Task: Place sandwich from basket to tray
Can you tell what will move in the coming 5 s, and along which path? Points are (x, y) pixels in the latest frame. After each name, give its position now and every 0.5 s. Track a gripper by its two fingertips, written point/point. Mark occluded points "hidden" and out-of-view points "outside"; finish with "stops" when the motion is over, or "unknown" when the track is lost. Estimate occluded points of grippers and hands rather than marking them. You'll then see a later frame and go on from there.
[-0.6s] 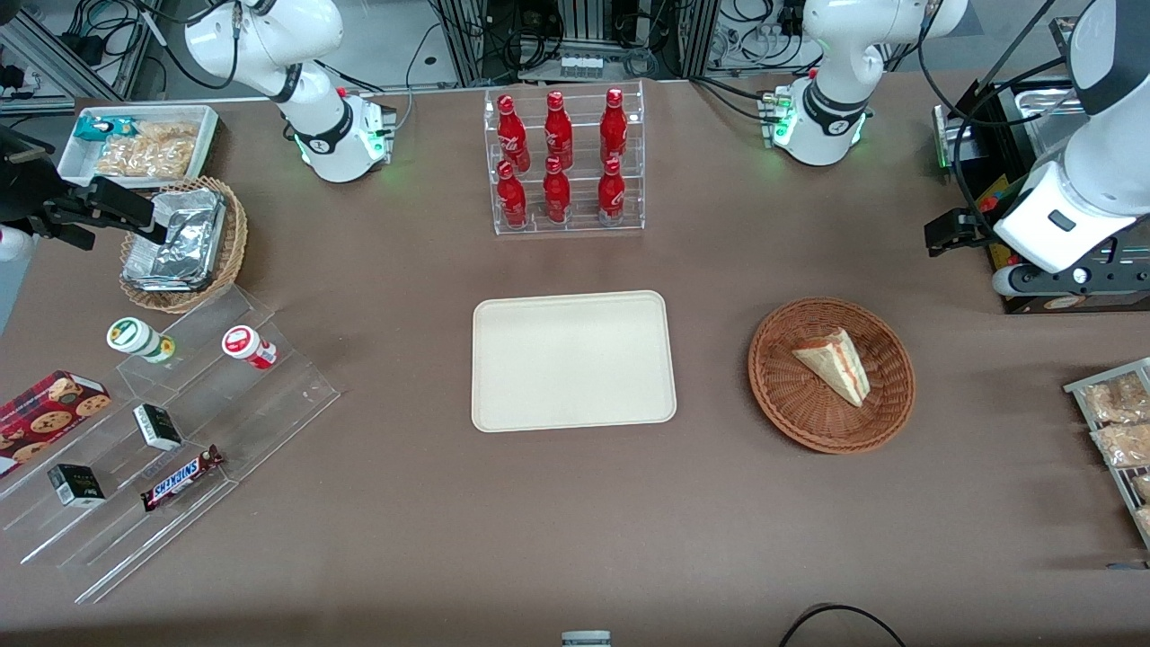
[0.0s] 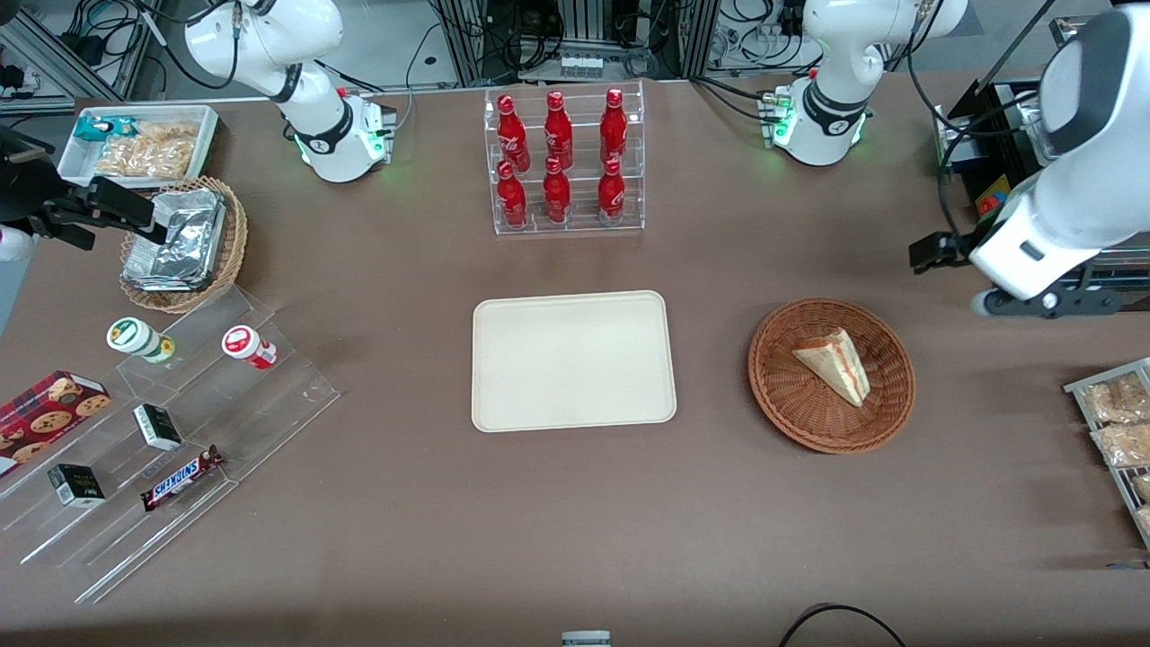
triangular sandwich: (834, 365) (834, 365) (834, 365) (834, 365) (834, 365) (834, 365) (830, 365) (812, 361) (750, 360) (677, 362) (603, 363)
gripper: (918, 268)/(989, 266) (874, 313)/(934, 313) (850, 335)/(901, 320) (840, 354)/(872, 319) (830, 361)/(858, 324) (826, 368)/(846, 332) (832, 356)/(837, 345) (830, 342)/(837, 337) (729, 345)/(737, 343) (640, 342)/(647, 341) (588, 339)/(595, 337)

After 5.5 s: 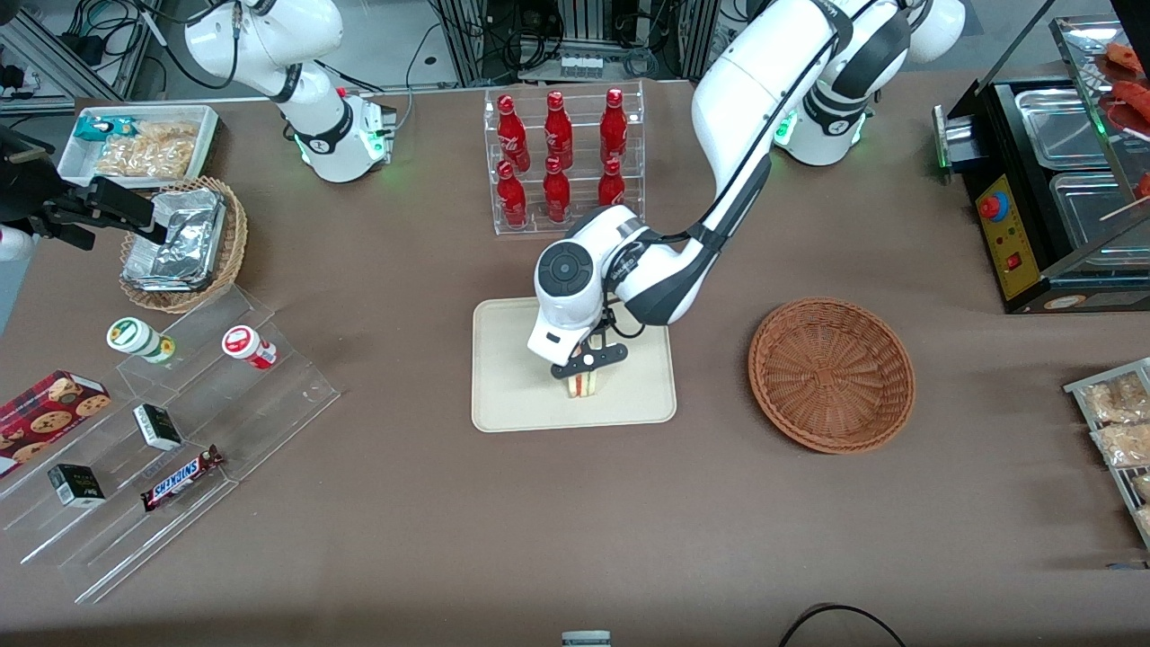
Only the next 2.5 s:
gripper: (576, 341)/(584, 338) (559, 354)/(599, 343) (584, 357)/(634, 337) (681, 354)/(730, 322) (797, 349)/(852, 324) (877, 297)/(939, 281)

